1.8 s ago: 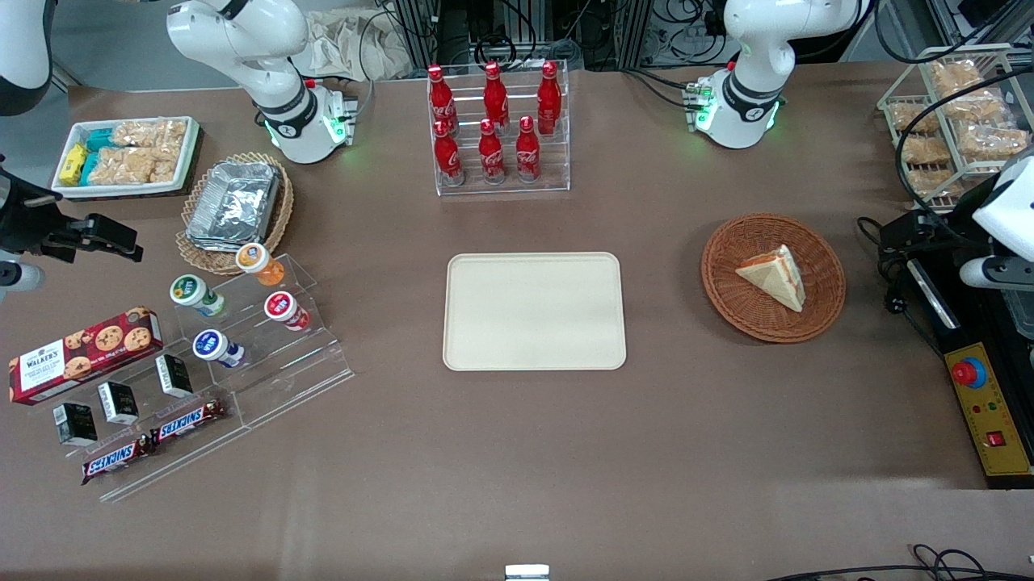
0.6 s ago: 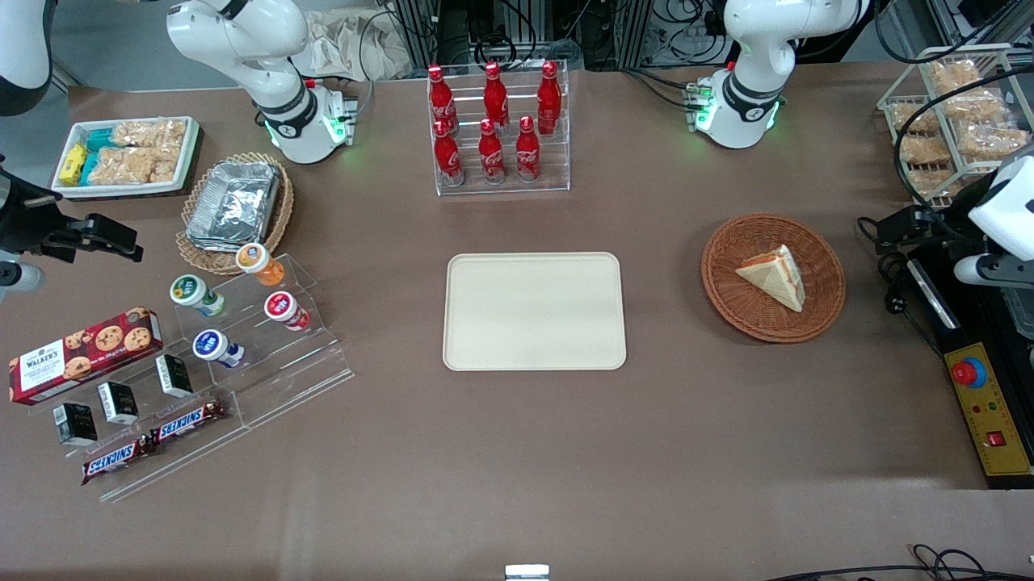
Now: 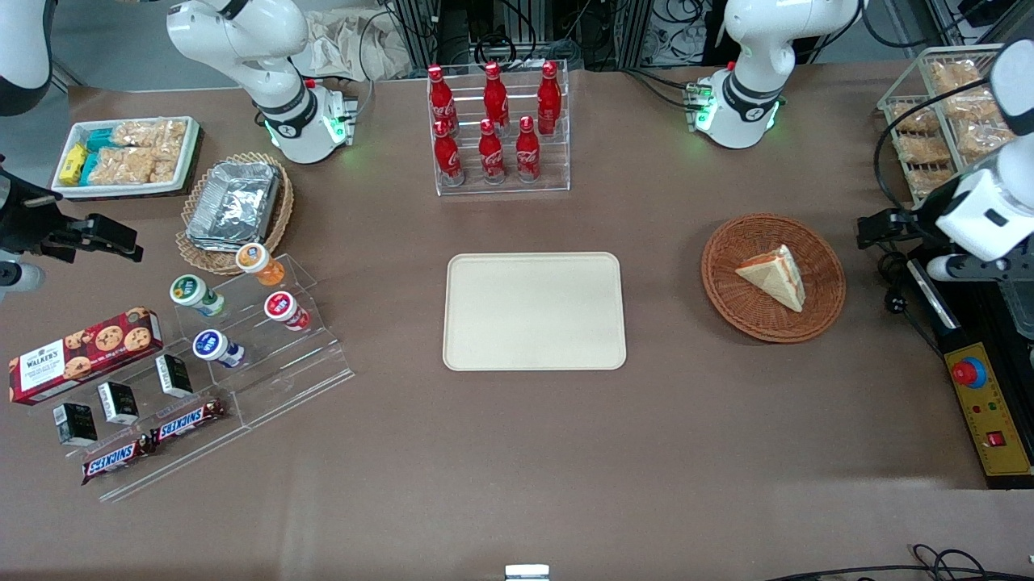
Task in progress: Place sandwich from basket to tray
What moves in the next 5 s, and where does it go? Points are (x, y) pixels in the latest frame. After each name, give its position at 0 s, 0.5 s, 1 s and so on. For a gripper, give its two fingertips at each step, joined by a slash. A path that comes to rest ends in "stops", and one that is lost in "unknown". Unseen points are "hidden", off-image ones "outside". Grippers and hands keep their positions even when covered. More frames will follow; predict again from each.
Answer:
triangular sandwich: (775, 276) (775, 276) (775, 276) (775, 276) (775, 276) (775, 276) (771, 278) (790, 275) (822, 268) (783, 269) (709, 273)
gripper: (860, 243)/(919, 242) (814, 244)/(862, 235) (803, 250)/(841, 233) (789, 264)/(816, 238) (770, 280)/(790, 251) (761, 286)/(776, 256) (758, 281)/(763, 266) (768, 275)/(772, 267) (811, 259)/(816, 251) (792, 257)/(800, 249) (699, 246)/(710, 242)

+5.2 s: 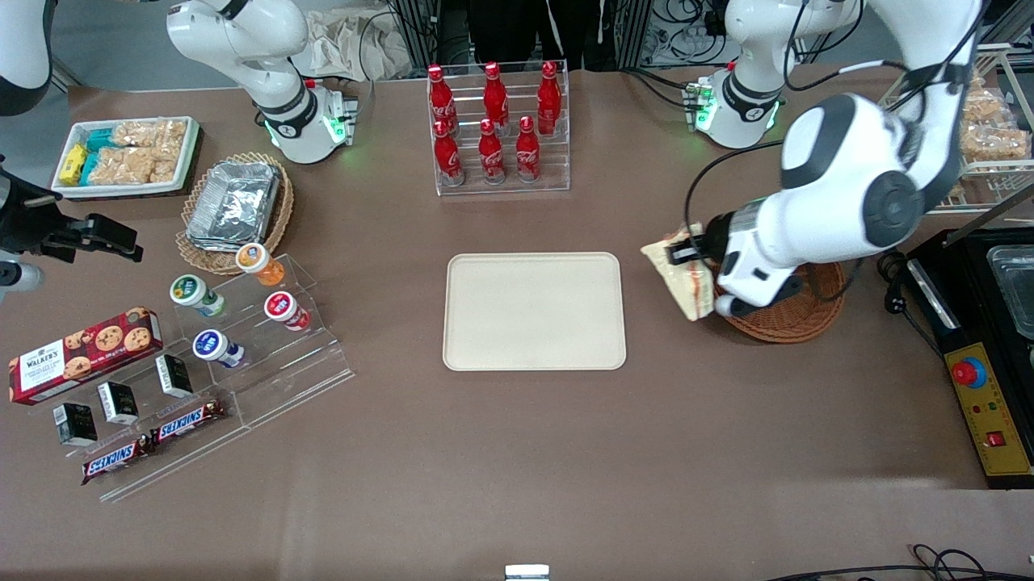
triangular sandwich: (683, 274) (645, 297) (623, 307) (610, 312) (604, 316) stops
gripper: (670, 254)/(680, 250) (616, 277)/(627, 275) (612, 289)/(622, 287) (606, 290)/(617, 290) (604, 296)/(614, 295) (591, 298)/(610, 298) (584, 304)/(626, 303) (601, 310)/(646, 307) (652, 310)/(701, 305) (733, 301)/(790, 299) (814, 278)/(877, 280)

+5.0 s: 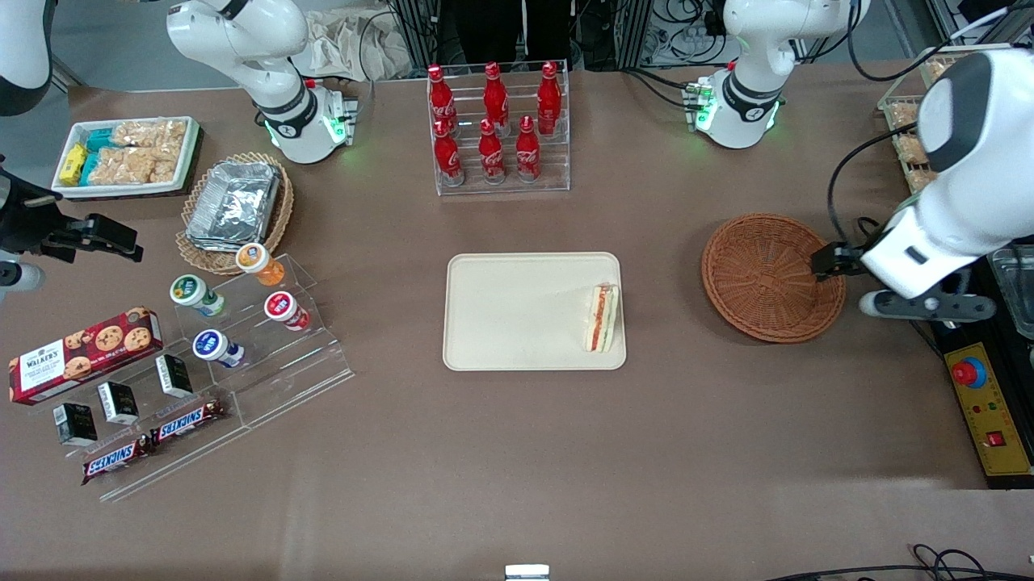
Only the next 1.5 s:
gripper: (819, 277)/(882, 279) (872, 253)/(942, 254) (894, 249)/(966, 248) (891, 249)/(963, 249)

